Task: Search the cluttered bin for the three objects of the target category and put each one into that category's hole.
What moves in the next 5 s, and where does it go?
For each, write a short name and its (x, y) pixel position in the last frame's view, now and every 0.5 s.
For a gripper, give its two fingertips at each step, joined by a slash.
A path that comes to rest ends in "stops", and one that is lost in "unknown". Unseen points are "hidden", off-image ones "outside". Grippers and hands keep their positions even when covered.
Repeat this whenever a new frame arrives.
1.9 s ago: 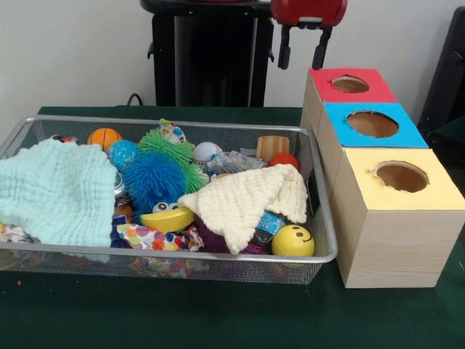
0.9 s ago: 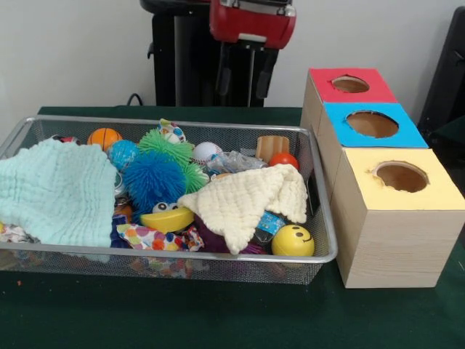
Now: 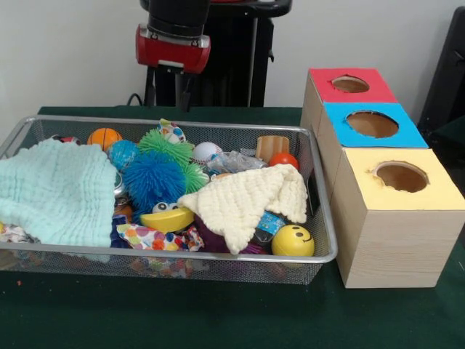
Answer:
crumpled polka-dot paper: (174, 141) (174, 141) (174, 141) (174, 141) (174, 141) (174, 141) (176, 143) (179, 140) (185, 116) (207, 94) (253, 77)
gripper: (176, 112)/(150, 109) (186, 128)/(162, 126) (187, 128)/(165, 126) (181, 127)/(159, 125) (180, 130)/(157, 128) (179, 138)/(157, 136) (170, 140)/(170, 140) (173, 130)/(173, 130) (170, 90)/(170, 90) (195, 67)/(195, 67) (247, 44)/(247, 44)

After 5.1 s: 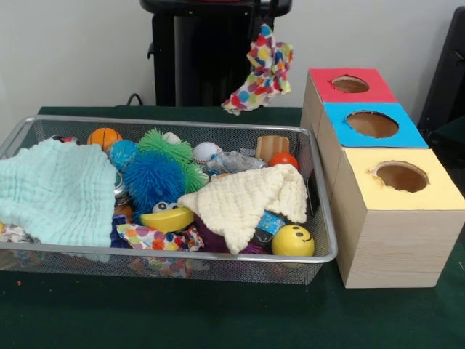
crumpled polka-dot paper: (263, 73) (307, 75) (373, 93) (427, 116) (439, 137) (413, 148) (407, 152) (412, 161) (420, 169) (419, 176) (420, 183)
gripper: (256, 40)/(256, 40) (299, 38)/(299, 38) (362, 54)/(362, 54) (427, 77)/(427, 77) (435, 102)/(435, 102) (398, 116)/(398, 116) (380, 126)/(380, 126) (399, 155)/(399, 155) (415, 162)/(415, 162) (394, 196)/(394, 196) (394, 205)/(394, 205)

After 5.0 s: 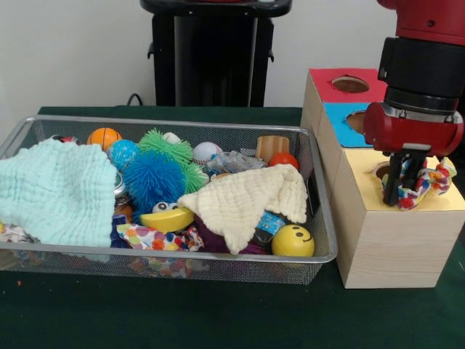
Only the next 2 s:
crumpled polka-dot paper: (420, 183) (421, 181) (419, 174) (417, 173) (408, 175)
gripper: (394, 204)/(394, 204) (394, 201)/(394, 201) (394, 192)/(394, 192) (394, 187)/(394, 187) (383, 187)/(383, 187)

